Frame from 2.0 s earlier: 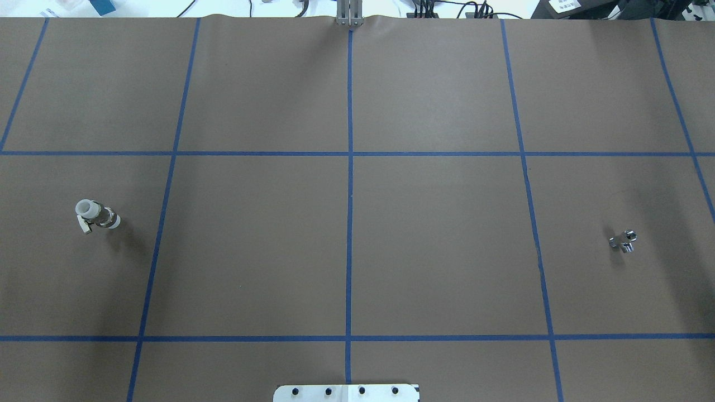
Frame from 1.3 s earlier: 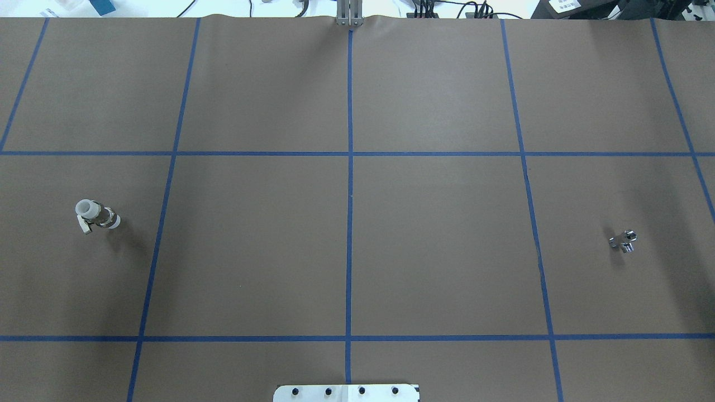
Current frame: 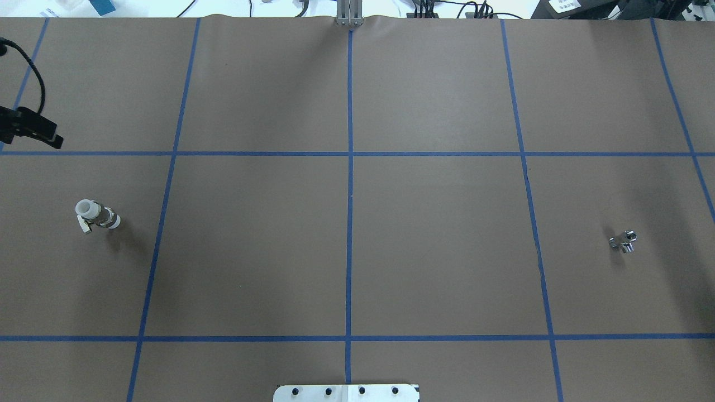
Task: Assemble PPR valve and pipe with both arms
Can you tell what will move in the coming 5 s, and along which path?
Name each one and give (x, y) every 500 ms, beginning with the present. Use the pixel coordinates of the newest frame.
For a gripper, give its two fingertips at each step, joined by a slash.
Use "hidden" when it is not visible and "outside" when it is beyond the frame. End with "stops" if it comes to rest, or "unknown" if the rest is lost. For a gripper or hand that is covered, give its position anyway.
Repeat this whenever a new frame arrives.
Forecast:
white PPR valve with metal handle: (97, 216) (97, 216) (97, 216) (97, 216) (97, 216) (97, 216) (98, 216) (104, 216) (147, 209) (206, 200) (288, 196)
robot's left gripper: (13, 140)/(58, 145) (65, 182)/(108, 190) (68, 200)/(110, 208) (66, 204)/(108, 213) (68, 208)/(110, 216) (72, 212)/(113, 220) (77, 213)/(113, 221) (90, 216)/(110, 220) (117, 205)/(137, 209) (197, 197)/(218, 200) (283, 195)/(303, 195)

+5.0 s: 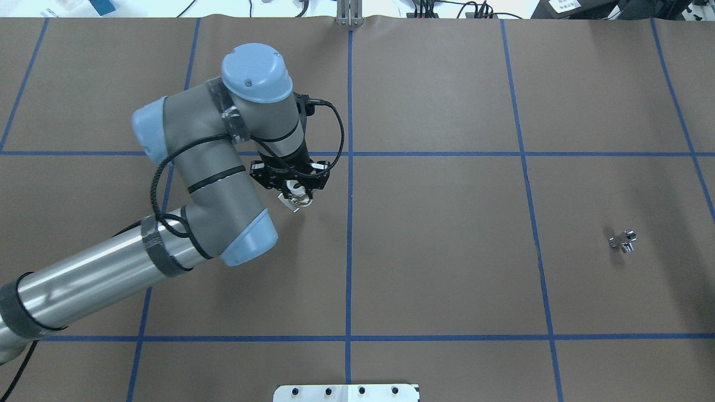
white PPR valve with metal handle: (295, 195) (339, 197) (345, 198) stops
robot's left gripper: (288, 194)/(309, 194) (334, 195)/(355, 194) (341, 199)/(361, 199) (337, 199)/(363, 199) (331, 192)/(372, 191) (300, 162)/(348, 157) (187, 158)/(234, 164) (77, 152)/(122, 169) outside/(30, 141) outside/(8, 138) outside/(5, 144)

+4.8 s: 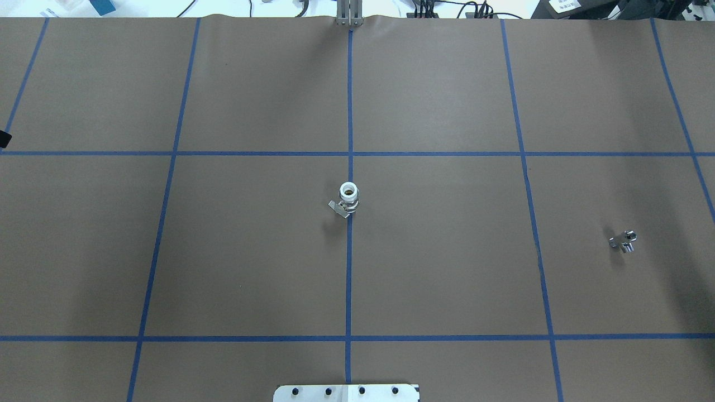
small chrome pipe fitting: (623, 241) (623, 241) (623, 241) (623, 241) (623, 241) (623, 241) (623, 241) (625, 240) (622, 234) (590, 205) (526, 180)
robot's left gripper: outside/(5, 142) outside/(7, 145) outside/(7, 145) outside/(7, 145) outside/(8, 145) outside/(8, 145) outside/(8, 145) outside/(9, 145) outside/(9, 146) outside outside
robot's right gripper: outside (685, 181)/outside (627, 206)/(669, 205) (601, 232)/(641, 229) (608, 244)/(636, 241) (611, 245)/(634, 243) (612, 242)/(633, 240) (616, 238)/(634, 237) (619, 232)/(633, 232) (587, 202)/(601, 202) (525, 166)/(540, 168)

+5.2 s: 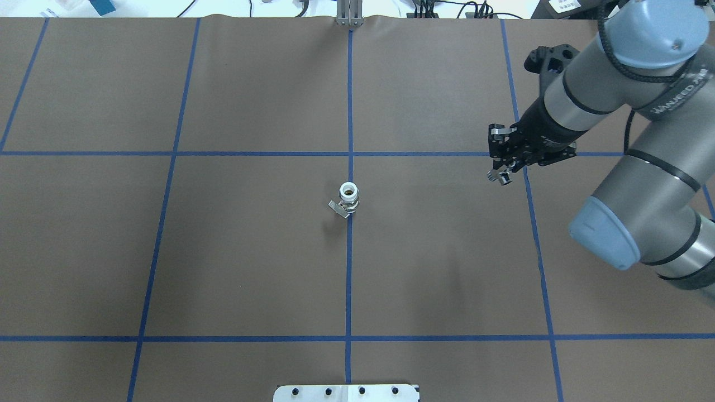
small chrome pipe fitting: (500, 173) (420, 177) (360, 177) (348, 173) (343, 174) (344, 180) (345, 184) stops
robot's right gripper: (494, 166)/(509, 168) (405, 176)/(420, 180) (353, 175)/(368, 179) (342, 176)/(356, 180) (339, 175)/(353, 179) (339, 179)/(353, 183) stops

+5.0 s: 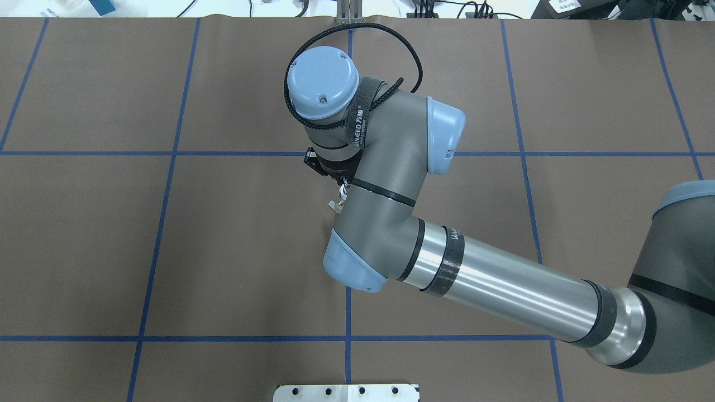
robot's right gripper: (342, 182)/(356, 185) (342, 181)/(358, 185) (331, 177)/(369, 185) (337, 156)/(383, 167) (413, 112)/(465, 122) (525, 96)/(578, 95) (644, 104)/(695, 95) outside outside outside outside

